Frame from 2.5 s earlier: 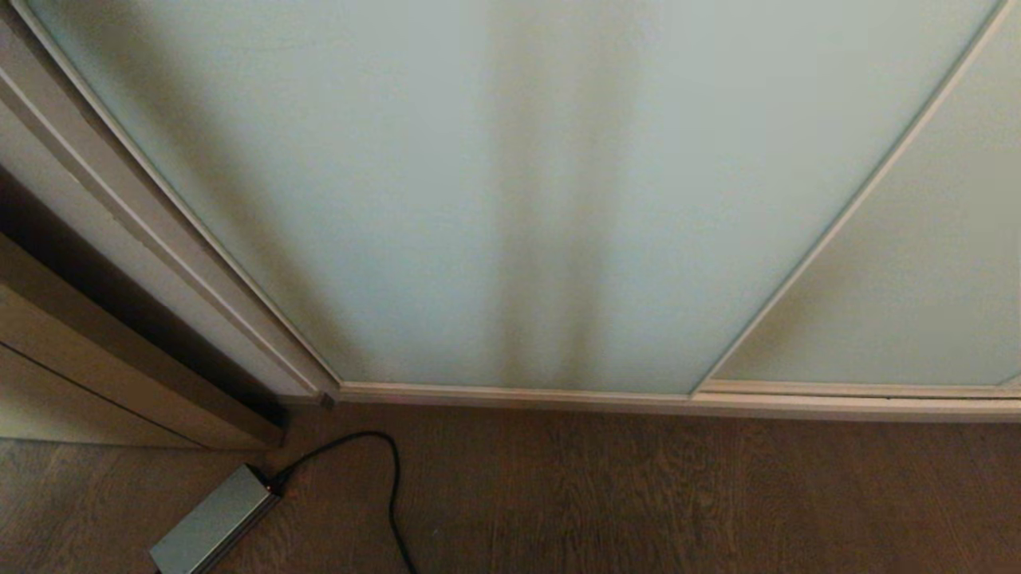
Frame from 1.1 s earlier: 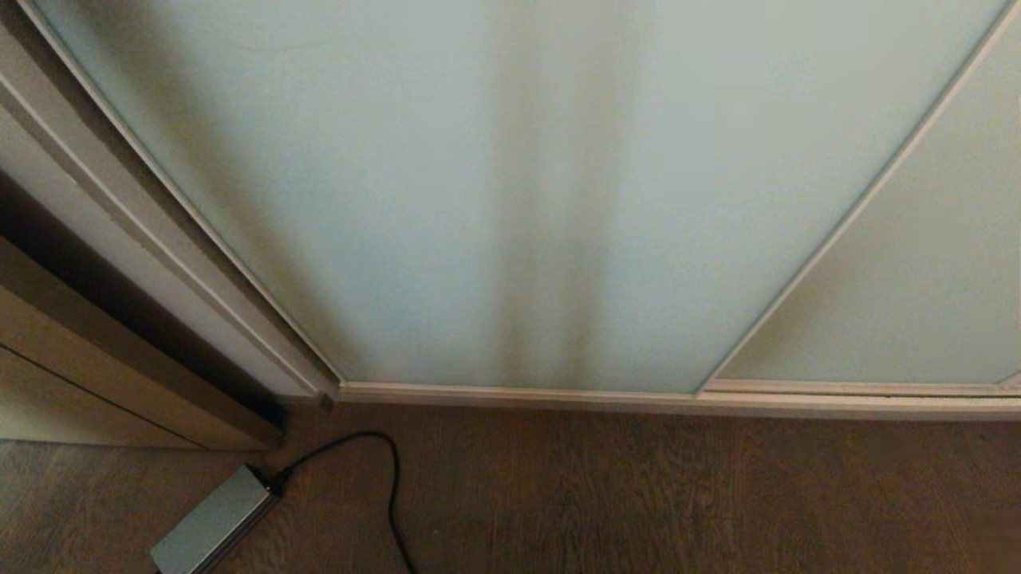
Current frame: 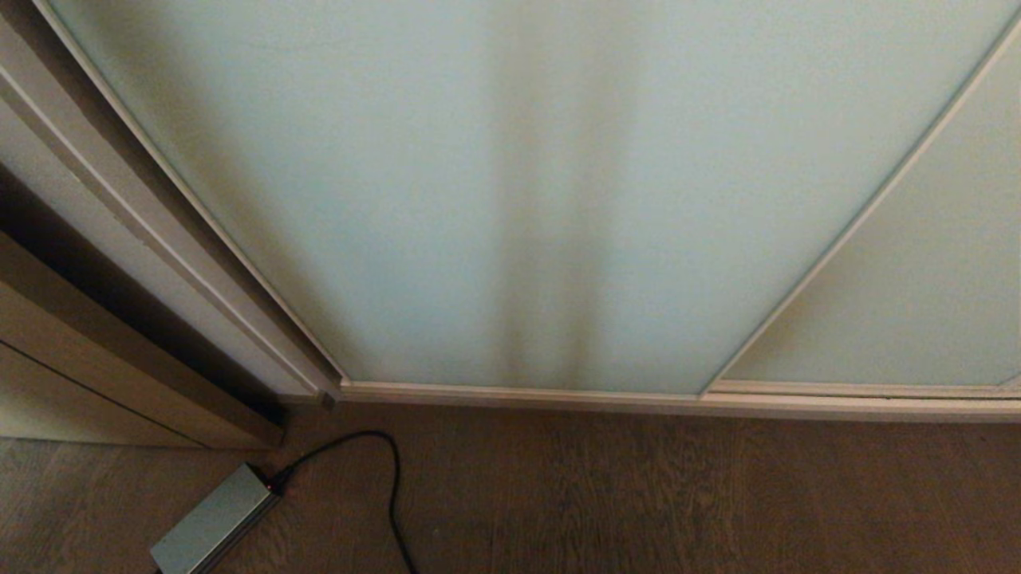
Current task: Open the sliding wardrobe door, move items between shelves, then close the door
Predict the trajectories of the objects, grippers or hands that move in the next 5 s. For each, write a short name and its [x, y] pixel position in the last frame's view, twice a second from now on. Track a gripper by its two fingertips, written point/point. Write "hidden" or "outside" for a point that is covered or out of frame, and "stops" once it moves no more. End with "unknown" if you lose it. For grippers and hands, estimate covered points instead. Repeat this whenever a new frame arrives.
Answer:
frosted glass sliding door: [526, 172] [526, 172] [526, 172] [526, 172] [526, 172] [526, 172] [528, 172] [551, 173] [578, 174] [627, 176] [676, 180]

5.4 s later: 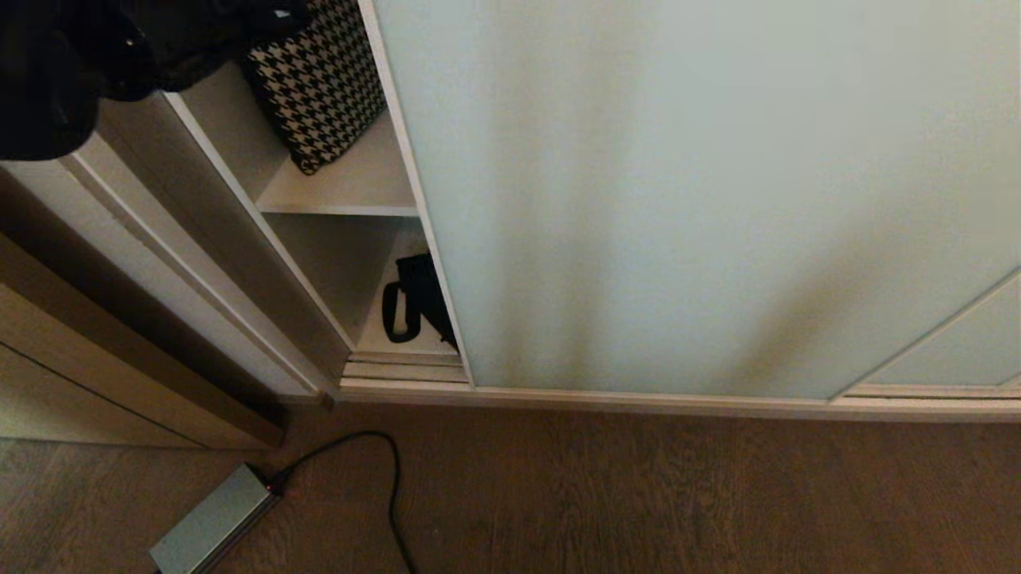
frosted glass sliding door: [707, 183] [732, 187] [758, 191] [789, 197] [821, 205] [845, 213] [864, 221] [880, 229] [891, 237] [897, 241] [898, 243]

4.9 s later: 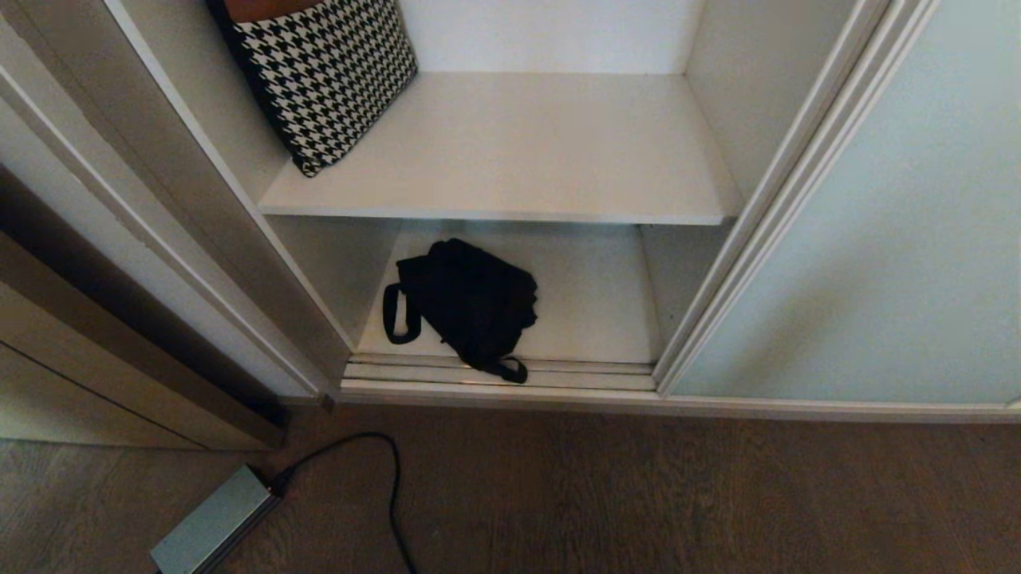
frosted glass sliding door: [898, 242] [900, 248] [902, 254] [904, 259] [907, 262] [914, 257] stops
black fabric bag: [464, 305] [461, 279] [457, 253] [453, 226] [446, 189] [437, 151] [434, 139] stops
black robot gripper: outside outside outside outside outside outside outside outside outside [262, 413]/[258, 418] [303, 364]/[300, 370]

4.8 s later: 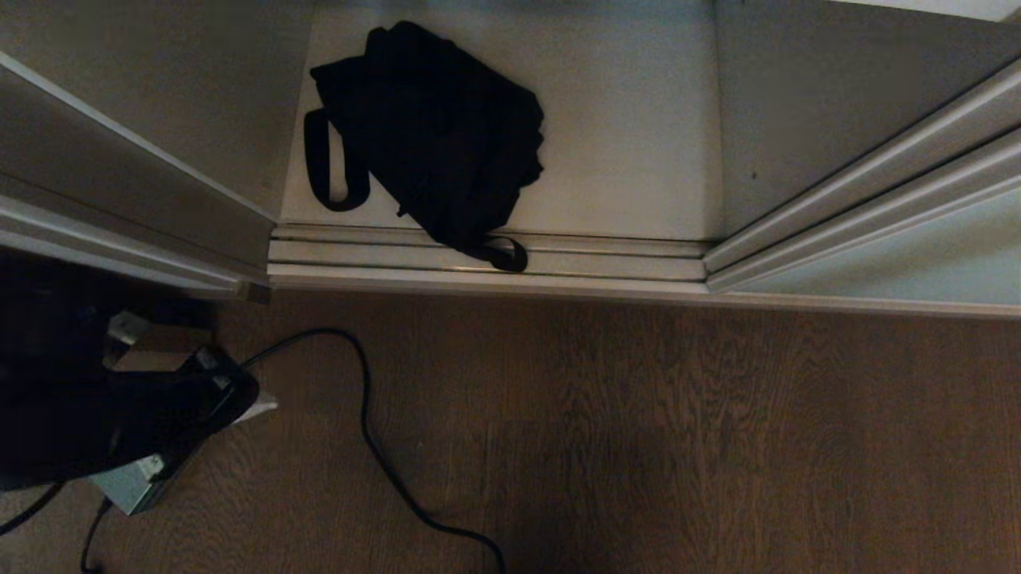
black robot gripper: [276, 402]/[273, 407] [342, 309]/[339, 316] [375, 238]/[367, 246] [395, 214]/[379, 232] [404, 197]/[385, 224] [414, 179]/[399, 213] [430, 190]/[412, 223] [435, 191]/[415, 224] [432, 184]/[414, 218] stops

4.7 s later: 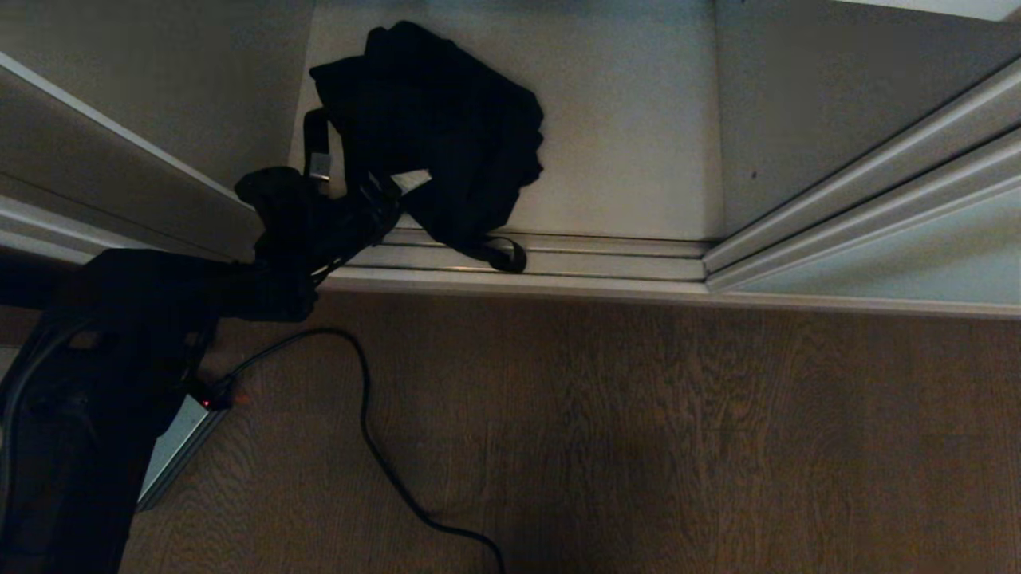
frosted glass sliding door: [916, 257] [916, 280] [916, 303] [916, 325] [916, 325] [916, 325] [916, 325] [916, 309] [917, 271] [917, 265] [916, 260]
black fabric bag: [434, 139] [434, 152] [435, 166] [436, 179] [436, 179] [437, 180] [439, 176] [438, 168] [434, 165] [423, 180] [413, 195]
black robot gripper: [429, 175]/[413, 209] [433, 181]/[419, 211] [437, 187]/[424, 213] [440, 194]/[429, 215] [440, 204]/[432, 218] [439, 215]/[434, 221] [440, 208]/[436, 214] [441, 195]/[438, 202] [438, 190]/[435, 197] [425, 191]/[422, 198] [412, 192]/[409, 200]

